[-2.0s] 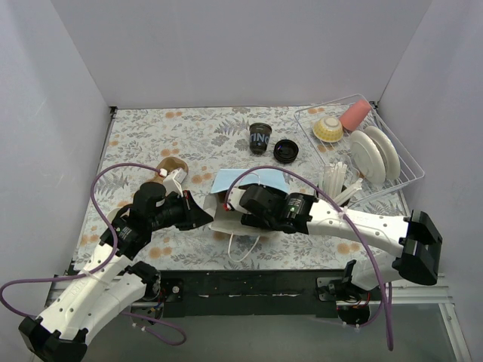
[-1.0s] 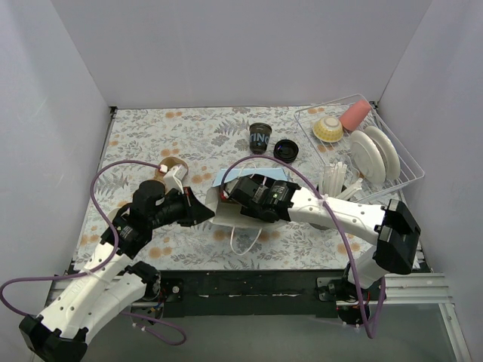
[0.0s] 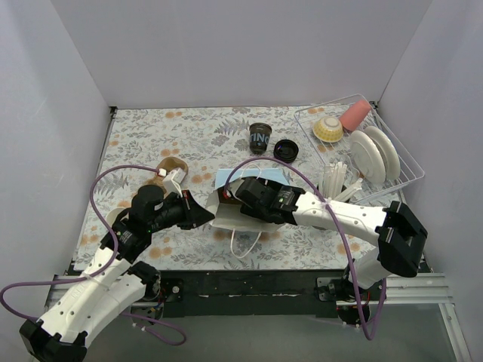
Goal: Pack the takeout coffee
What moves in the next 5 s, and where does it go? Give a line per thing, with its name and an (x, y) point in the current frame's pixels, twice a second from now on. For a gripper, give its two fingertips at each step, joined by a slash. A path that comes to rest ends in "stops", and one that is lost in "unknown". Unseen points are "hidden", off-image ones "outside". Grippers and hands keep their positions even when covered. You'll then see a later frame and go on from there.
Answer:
light blue paper bag: (248, 199) (247, 198) (247, 196) (247, 193) (247, 192) (246, 190) (245, 189) (245, 189) (247, 190) stops
robot's left gripper: (213, 215)/(214, 215) (213, 215)/(214, 215) (212, 213)/(213, 213) (210, 213)/(216, 212) (209, 211)/(217, 209) (215, 207)/(216, 206) stops
robot's right gripper: (268, 206)/(276, 187) (267, 204)/(275, 186) (262, 199)/(271, 181) (265, 199)/(275, 182) (267, 199)/(276, 181) (266, 197)/(276, 180) (263, 194)/(272, 178) (262, 193)/(271, 176) (261, 195)/(274, 174) stops

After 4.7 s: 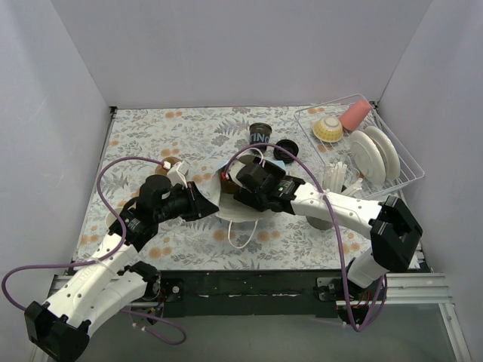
light blue paper bag: (250, 189) (250, 188) (250, 187) (250, 186) (251, 186) (250, 180) (250, 175) (250, 171) (248, 166) (248, 164) (247, 162)
robot's left gripper: (217, 208)/(219, 208) (217, 208)/(219, 208) (217, 208)/(219, 207) (218, 207)/(219, 207) (218, 202)/(220, 202) (218, 200)/(220, 200) (219, 193)/(222, 192) (214, 185)/(226, 182) (206, 173)/(223, 170) (200, 172)/(220, 170) (196, 167)/(216, 165)
robot's right gripper: (259, 195)/(272, 173) (259, 194)/(272, 172) (257, 194)/(269, 173) (255, 194)/(268, 173) (254, 194)/(267, 173) (251, 186)/(264, 165) (251, 179)/(265, 159) (253, 173)/(266, 153) (249, 161)/(264, 142) (247, 151)/(263, 133) (242, 134)/(260, 118)

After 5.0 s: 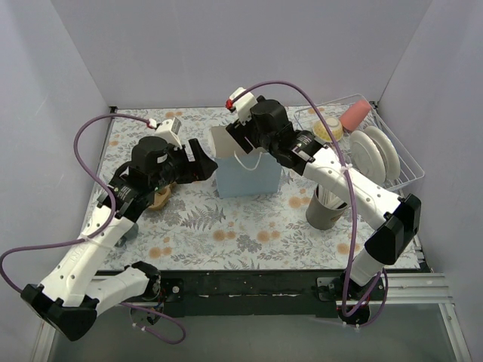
light blue paper bag: (247, 162) (248, 161) (248, 159) (247, 159) (247, 159) (240, 162) (234, 165) stops
robot's left gripper: (195, 166)/(216, 164) (198, 150)/(216, 146) (203, 143)/(211, 141) (205, 140)/(207, 139) (207, 139)/(208, 138) (202, 143)/(203, 142) (195, 153)/(197, 153) (182, 159)/(202, 156) (168, 143)/(193, 139) (171, 145)/(196, 142) (172, 145)/(197, 143)
robot's right gripper: (242, 134)/(260, 118) (251, 126)/(271, 112) (276, 115)/(299, 102) (278, 115)/(301, 103) (279, 115)/(302, 104) (284, 112)/(307, 103) (289, 110)/(310, 105) (262, 112)/(283, 106) (255, 130)/(271, 124) (254, 126)/(268, 119) (252, 128)/(264, 122)

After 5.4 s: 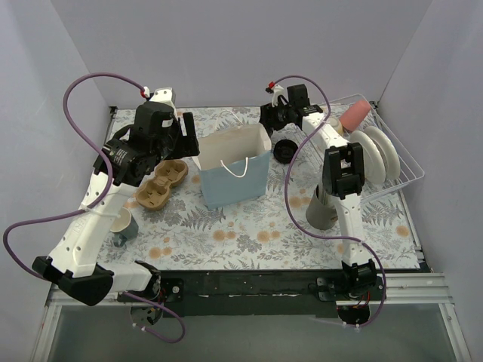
black coffee cup: (263, 137) (266, 134) (268, 127) (269, 123) stops
white wrapped straw: (328, 190) (328, 190) (328, 190) (328, 190) (328, 190) (328, 190) (328, 190) (328, 190) (328, 190) (328, 176) (289, 116)
robot's left gripper: (172, 145)/(197, 143) (171, 145)/(196, 142) (169, 145)/(194, 142) (168, 145)/(194, 142) (168, 140)/(200, 137) (165, 143)/(198, 140) (160, 144)/(193, 140) (157, 144)/(190, 140) (154, 146)/(187, 142) stops
robot's right gripper: (256, 131)/(265, 126) (259, 130)/(262, 128) (265, 110)/(266, 110) (266, 108)/(268, 106) (306, 99)/(319, 98) (317, 182)/(328, 183) (317, 177)/(327, 177) (317, 174)/(326, 174) (319, 176)/(321, 176) (331, 154)/(331, 154) (307, 91)/(307, 91)

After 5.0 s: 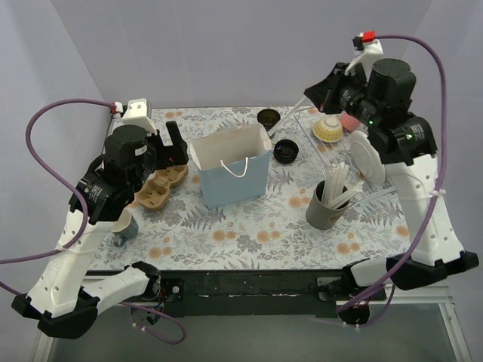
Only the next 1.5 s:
white wrapped straw: (288, 115) (223, 150) hidden hidden
robot's left gripper: (152, 147)/(185, 143) (148, 147)/(182, 143) (161, 143)/(193, 141) (187, 151)/(211, 157)
robot's right gripper: (307, 90)/(307, 90) (229, 126)/(234, 125) (237, 131)/(261, 125) (272, 162)/(294, 158)

